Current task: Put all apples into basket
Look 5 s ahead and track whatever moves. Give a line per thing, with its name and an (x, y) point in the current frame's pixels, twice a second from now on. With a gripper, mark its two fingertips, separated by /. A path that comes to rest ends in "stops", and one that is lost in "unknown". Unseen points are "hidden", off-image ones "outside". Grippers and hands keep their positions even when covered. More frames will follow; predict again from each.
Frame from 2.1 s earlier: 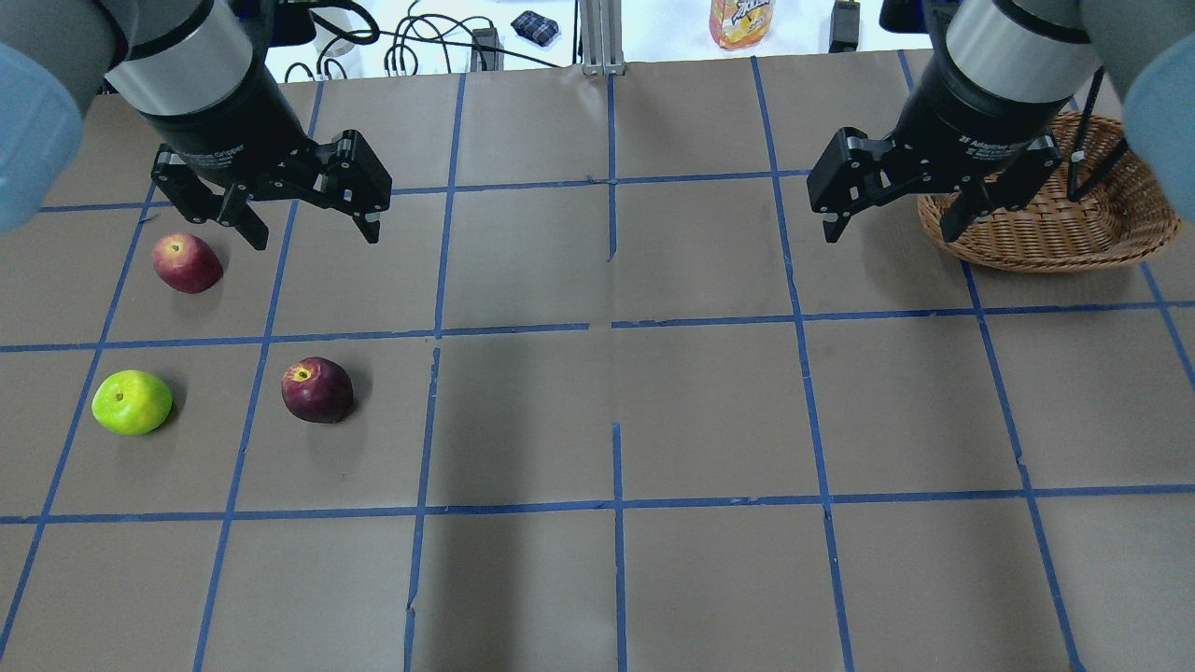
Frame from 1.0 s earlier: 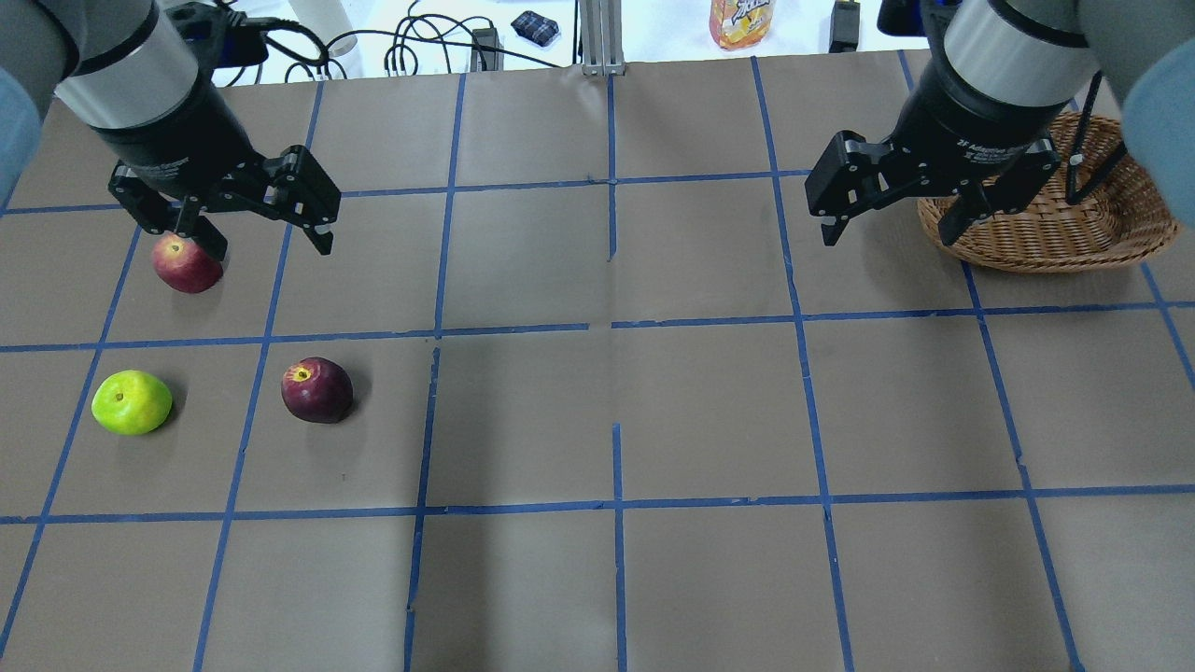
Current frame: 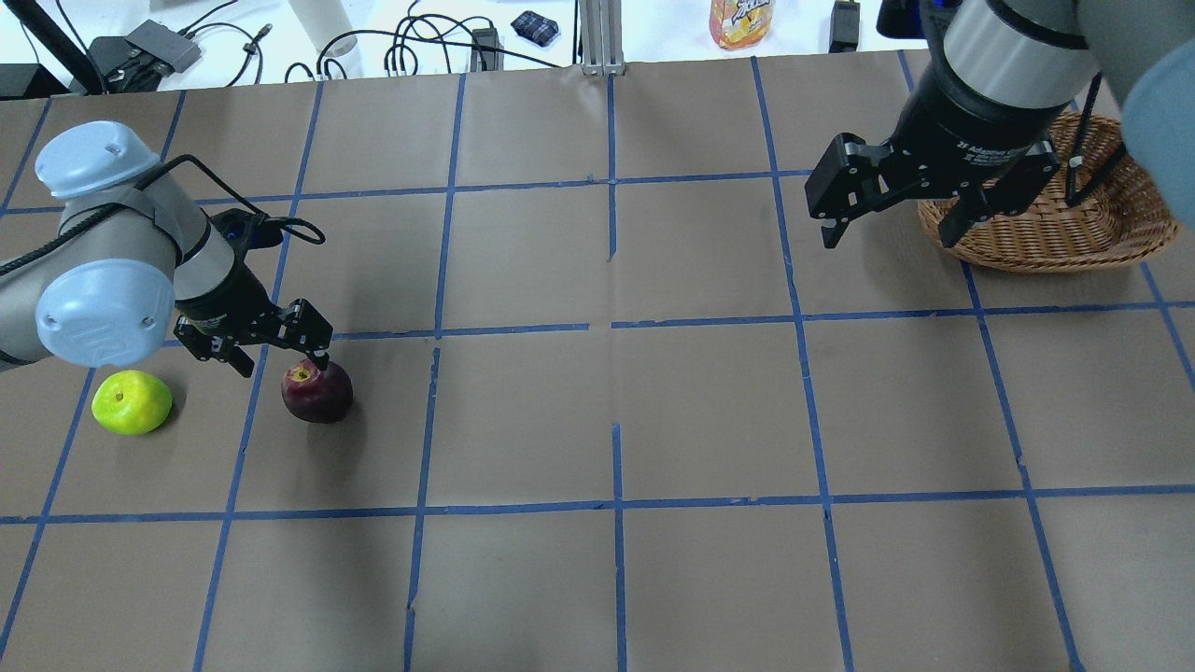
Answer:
dark purple apple: (317, 390) (314, 388) (312, 386) (314, 380) (389, 357) (517, 334) (567, 337) (607, 329) (576, 305) (532, 280) (532, 280)
robot's left gripper: (253, 369)/(322, 363) (272, 380)/(338, 371) (280, 385)/(343, 376) (286, 373)/(343, 362) (393, 345)/(451, 324) (507, 339)/(559, 308) (567, 344)/(615, 311) (577, 335)/(632, 299) (556, 306)/(615, 272) (461, 251)/(534, 229) (278, 234)/(360, 228)
robot's right gripper: (830, 239)/(937, 239) (830, 239)/(937, 239) (829, 238)/(937, 238) (830, 241)/(937, 240) (829, 237)/(937, 237) (832, 236)/(939, 236) (834, 235)/(943, 236) (836, 237)/(945, 237) (834, 263)/(939, 265) (826, 293)/(926, 296) (815, 283)/(913, 286)

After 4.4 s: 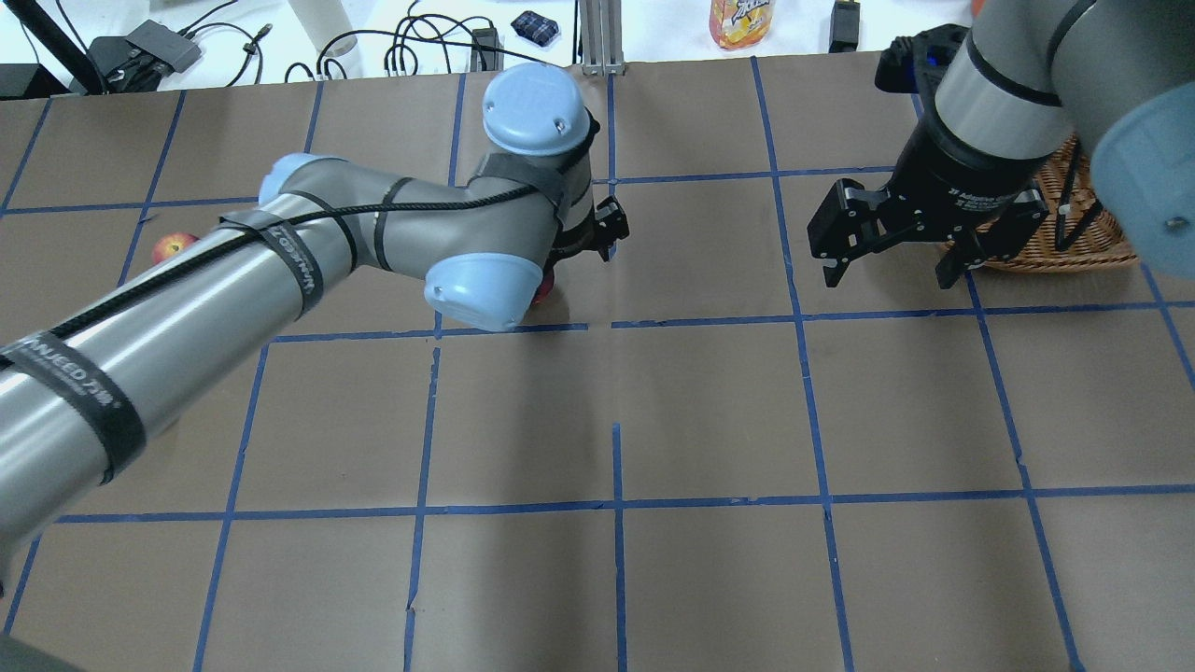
dark purple apple: (532, 280) (532, 280) (532, 280) (532, 280) (532, 280) (532, 280) (532, 279) (532, 276) (533, 271) (553, 242) (632, 215)
green apple: hidden hidden hidden (133, 401) (133, 401) (133, 401) (122, 398) (106, 394) (97, 388) (157, 366) (260, 345)
robot's left gripper: (497, 265)/(566, 239) (335, 231)/(415, 221) (159, 276)/(235, 281) (96, 337)/(161, 347) (75, 372)/(136, 390) (88, 391)/(146, 405) (106, 394)/(156, 405) (91, 388)/(144, 396) (66, 383)/(126, 388) (146, 358)/(210, 354) (319, 328)/(381, 308)
robot's right gripper: (828, 290)/(930, 293) (818, 284)/(916, 288) (784, 267)/(877, 275) (655, 243)/(734, 265) (535, 232)/(602, 266) (508, 241)/(567, 275) (509, 253)/(564, 285) (508, 270)/(561, 301) (508, 265)/(552, 290) (539, 231)/(586, 257) (690, 178)/(747, 201)

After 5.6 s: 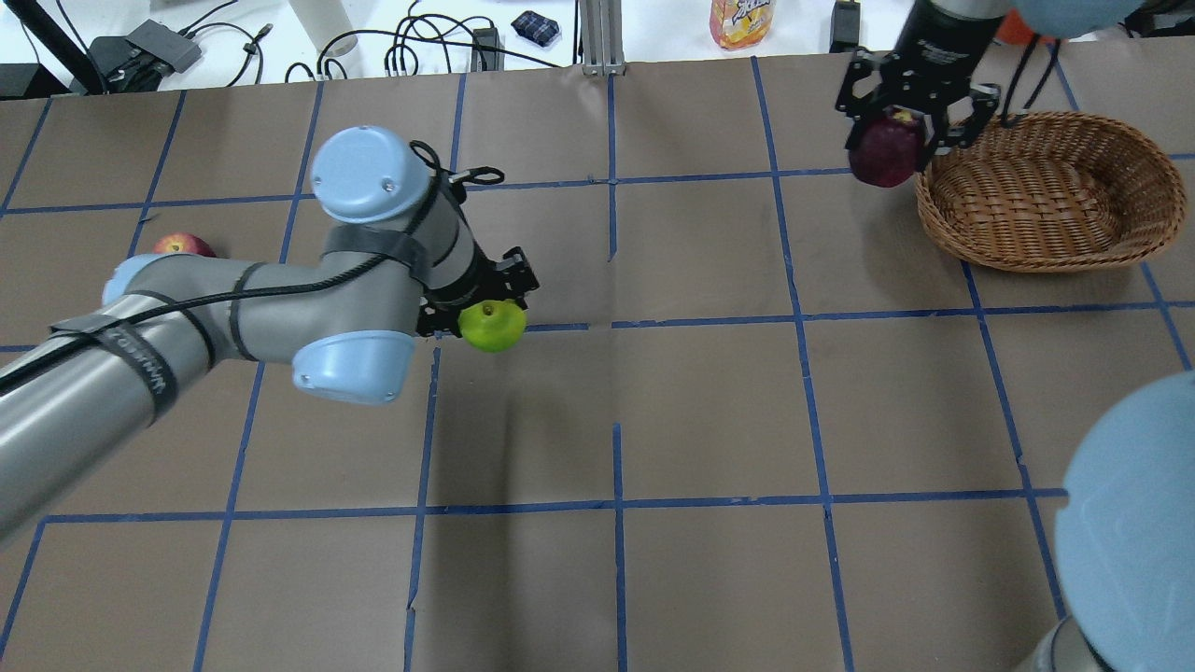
dark purple apple: (887, 149) (1090, 163) (1139, 183) (1135, 184) (1112, 186) (1099, 181) stops
green apple: (493, 323) (605, 326) (623, 329) stops
robot's left gripper: (513, 335)/(568, 309) (579, 334)/(631, 307) (589, 332)/(648, 304) (538, 269)/(601, 244) (407, 243)/(478, 234) (229, 252)/(293, 260) (149, 249)/(209, 262) (133, 263)/(190, 274) (150, 268)/(204, 278) (156, 264)/(209, 274) (165, 260)/(215, 269)
robot's right gripper: (936, 144)/(1001, 163) (1066, 163)/(1131, 174) (1116, 185)/(1176, 189) (1107, 185)/(1164, 188) (1088, 186)/(1143, 190) (1080, 177)/(1143, 183) (1063, 155)/(1131, 160) (884, 121)/(960, 127) (680, 199)/(755, 210) (600, 279)/(667, 294) (581, 308)/(646, 322)

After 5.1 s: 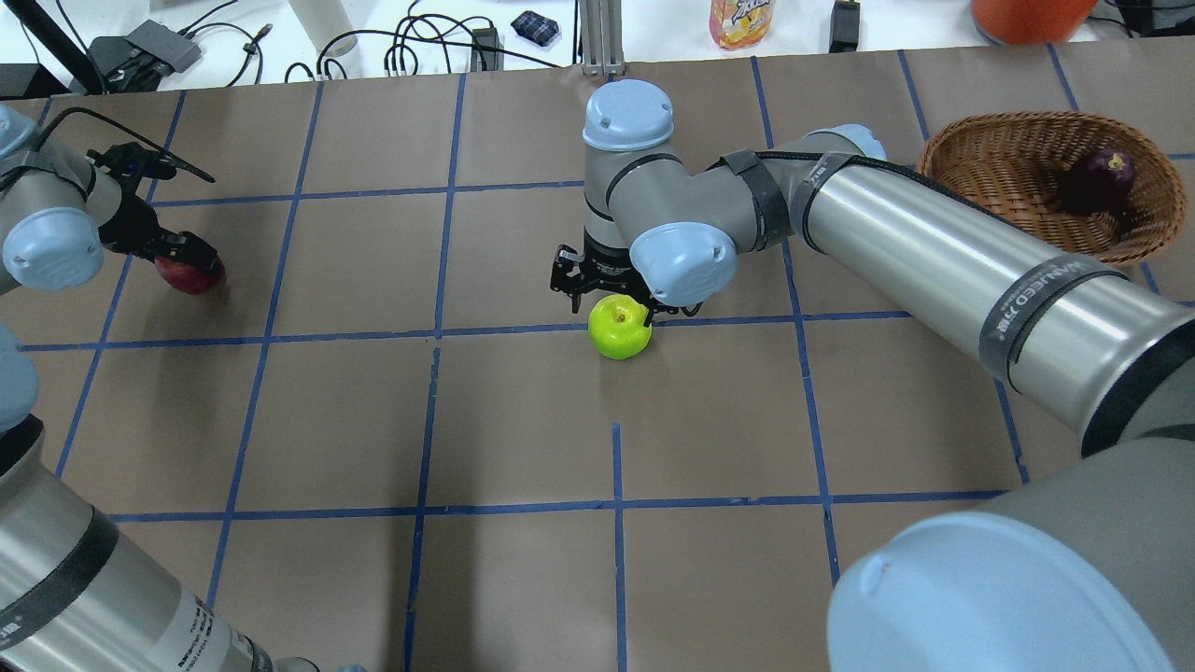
green apple: (620, 325) (620, 325) (620, 325) (618, 326) (620, 311) (695, 257) (850, 178) (1039, 176) (1049, 194) (1051, 206) (1046, 217)
red apple: (189, 265) (179, 258) (158, 256) (150, 256) (198, 257) (302, 271) (442, 297) (578, 314) (609, 318) stops
robot's left gripper: (165, 260)/(214, 269) (155, 256)/(201, 262) (130, 260)/(182, 258) (121, 263)/(181, 255) (185, 262)/(251, 247) (332, 294)/(394, 272) (482, 322)/(535, 294) (554, 322)/(603, 295) (584, 330)/(630, 302) (584, 323)/(641, 291) (534, 286)/(603, 261)
robot's right gripper: (581, 309)/(646, 323) (586, 309)/(651, 323) (594, 310)/(659, 322) (589, 316)/(652, 328) (592, 301)/(650, 313) (709, 204)/(773, 219) (912, 152)/(983, 155) (1008, 174)/(1074, 168) (1013, 192)/(1076, 187) (1016, 208)/(1078, 204) (1023, 201)/(1091, 198)

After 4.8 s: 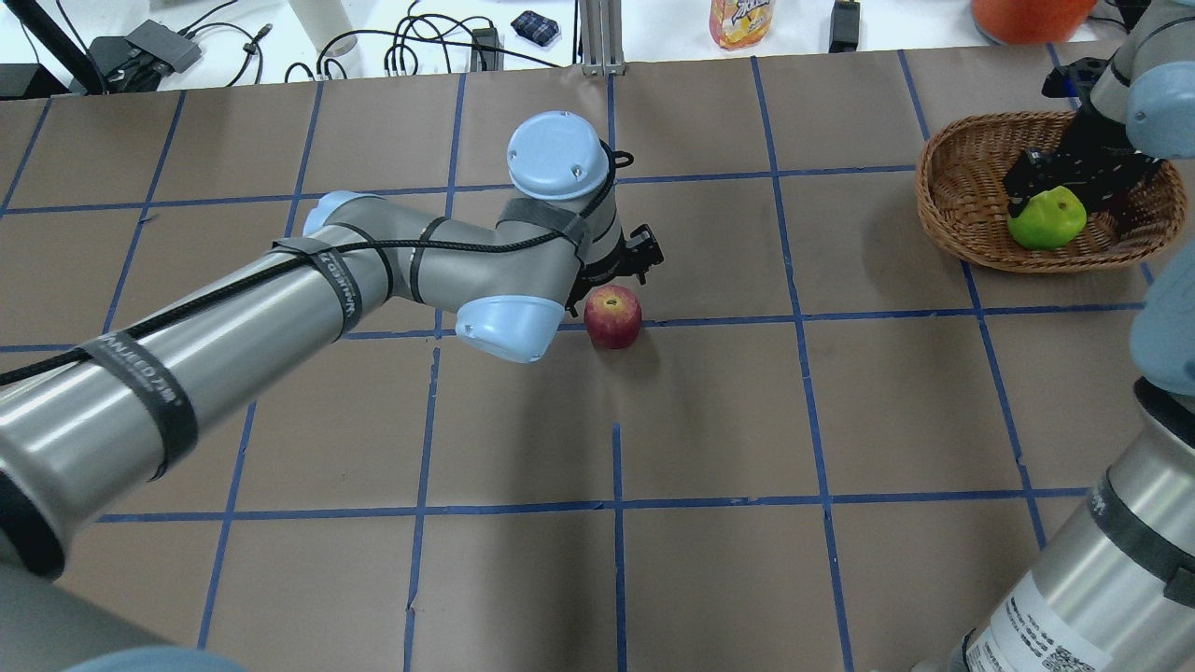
red apple: (612, 317) (612, 317) (612, 317) (612, 317) (612, 317) (612, 317) (611, 317) (608, 316) (636, 284) (740, 211) (921, 155)
robot's left gripper: (567, 303)/(629, 274) (461, 265)/(540, 247) (316, 257)/(407, 248) (273, 235)/(367, 230) stops
robot's right gripper: (1018, 210)/(1084, 207) (1020, 175)/(1092, 172) (862, 159)/(940, 161) (684, 220)/(759, 230) (608, 271)/(676, 287) (572, 304)/(638, 320) (574, 308)/(638, 324) (577, 312)/(639, 327) (590, 290)/(642, 305) (706, 191)/(762, 210) (891, 145)/(954, 154)

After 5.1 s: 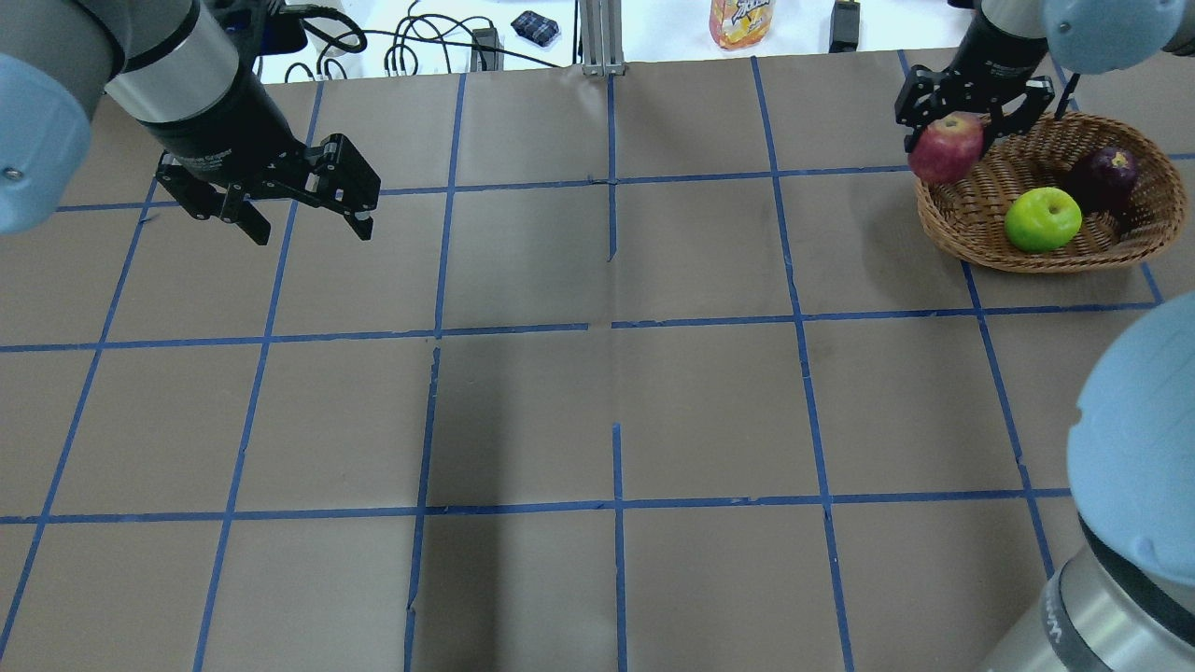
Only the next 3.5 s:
red apple: (947, 147) (988, 169) (988, 181) (981, 190) (968, 199) hidden hidden hidden
robot's right gripper: (909, 147)/(972, 153) (962, 170)/(1021, 170) (955, 185)/(1013, 184) (948, 189)/(1017, 188) (955, 155)/(1034, 155) (875, 201)/(973, 207) (848, 283)/(952, 288) (845, 275)/(949, 278)

